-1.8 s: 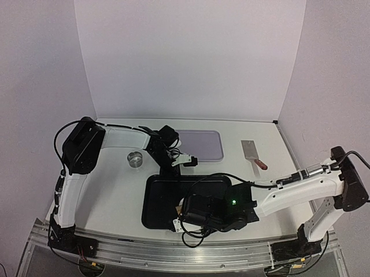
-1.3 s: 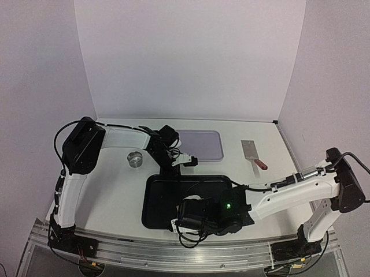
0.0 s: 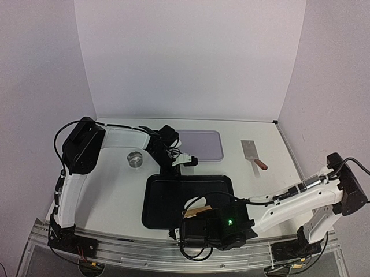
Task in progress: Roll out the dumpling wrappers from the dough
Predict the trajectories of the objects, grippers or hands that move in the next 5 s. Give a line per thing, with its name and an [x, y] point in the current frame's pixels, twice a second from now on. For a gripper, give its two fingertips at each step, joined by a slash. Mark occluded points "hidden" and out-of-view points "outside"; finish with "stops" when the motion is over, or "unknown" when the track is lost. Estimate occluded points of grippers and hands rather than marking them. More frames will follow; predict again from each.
robot's right gripper: [205, 226]/[203, 220] [206, 228]/[205, 222] [207, 227]/[205, 221] [208, 218]/[207, 211] [199, 208]/[197, 201] [199, 194]/[198, 187] [204, 201]/[204, 194] [201, 210]/[203, 204] [202, 199]/[205, 194] [199, 213]/[201, 207] [201, 224]/[202, 218]

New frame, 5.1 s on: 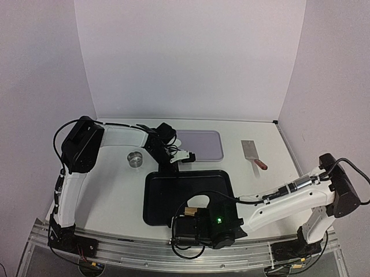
white dough piece: [198, 204] [196, 201] [195, 200] stops
wooden dough roller: [199, 218] hidden hidden hidden hidden [192, 203] [196, 206] [198, 207] [198, 207] [195, 205] hidden
robot's right gripper: [201, 225]/[202, 219] [198, 216]/[198, 209] [191, 207]/[191, 201] [178, 199]/[178, 192] [197, 193]/[194, 187] [202, 203]/[199, 198] [206, 206]/[202, 200] [203, 204]/[200, 199] [206, 208]/[203, 203] [214, 215]/[210, 210] [226, 212]/[223, 206]

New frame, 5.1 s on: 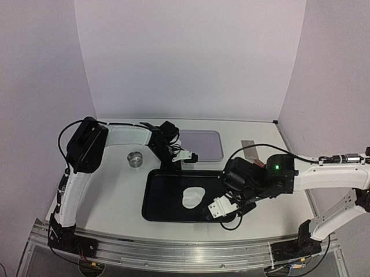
wooden dough roller: hidden [194, 193] [197, 198] [195, 196] [193, 194] [192, 192] [193, 191] [193, 189] [193, 187] [193, 186] [198, 192]
robot's right gripper: [226, 204]/[223, 198] [201, 195]/[198, 189] [205, 201]/[202, 195] [206, 201]/[202, 195] [208, 203]/[205, 198] [203, 198]/[200, 192] [197, 192]/[195, 186] [208, 199]/[205, 193] [206, 195]/[204, 189] [201, 190]/[198, 184] [204, 195]/[202, 189]

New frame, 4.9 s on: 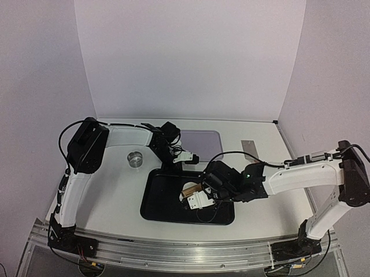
wooden dough roller: [198, 193] [197, 190] [195, 188] [198, 194] [202, 203] hidden hidden hidden hidden [187, 209] [189, 211]
robot's right gripper: [207, 198]/[205, 192] [205, 195]/[203, 190] [201, 190]/[199, 184] [208, 205]/[206, 199] [213, 213]/[211, 207] [220, 214]/[219, 208] [200, 183]/[200, 176] [193, 192]/[194, 185] [186, 200]/[186, 193] [189, 214]/[188, 208] [189, 215]/[189, 209]

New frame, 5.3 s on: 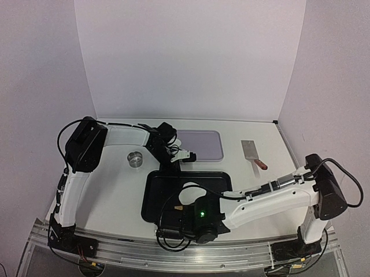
wooden dough roller: [190, 213] hidden [195, 203] [195, 203] hidden hidden hidden [206, 207] hidden [248, 137] [274, 138]
robot's right gripper: [192, 221]/[192, 214] [194, 185]/[193, 178] [196, 200]/[195, 194] [201, 211]/[200, 205] [204, 218]/[203, 211] [206, 185]/[206, 179] [206, 195]/[205, 189] [210, 209]/[210, 203] [215, 203]/[214, 196] [232, 147]/[235, 141] [283, 126]/[287, 126]

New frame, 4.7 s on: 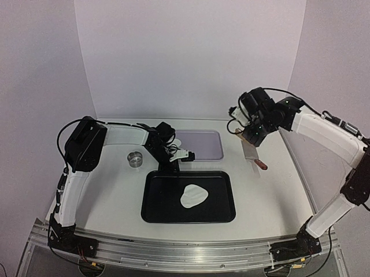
wooden dough roller: [248, 137] [288, 139] [288, 153] [282, 156] [280, 153] [277, 150] [276, 147] stops
metal ring cutter: [135, 159] [135, 159] [135, 159] [135, 159] [135, 159] [135, 159] [135, 159] [135, 159] [135, 159] [142, 158] [155, 155]
robot's left gripper: [179, 174]/[179, 175] [180, 176]/[180, 177] [180, 176]/[180, 177] [181, 177]/[181, 178] [181, 177]/[181, 178] [181, 178]/[181, 179] [184, 173]/[183, 181] [180, 153]/[182, 163] [128, 135]/[134, 139] [130, 154]/[133, 156] [133, 153]/[133, 153]
robot's right gripper: [250, 135]/[254, 130] [289, 131]/[294, 132] [289, 149]/[291, 154] [286, 155]/[286, 160] [286, 167]/[284, 178] [290, 172]/[289, 183] [293, 155]/[297, 168] [257, 125]/[271, 133] [192, 141]/[209, 141] [183, 148]/[199, 147] [181, 146]/[195, 146]

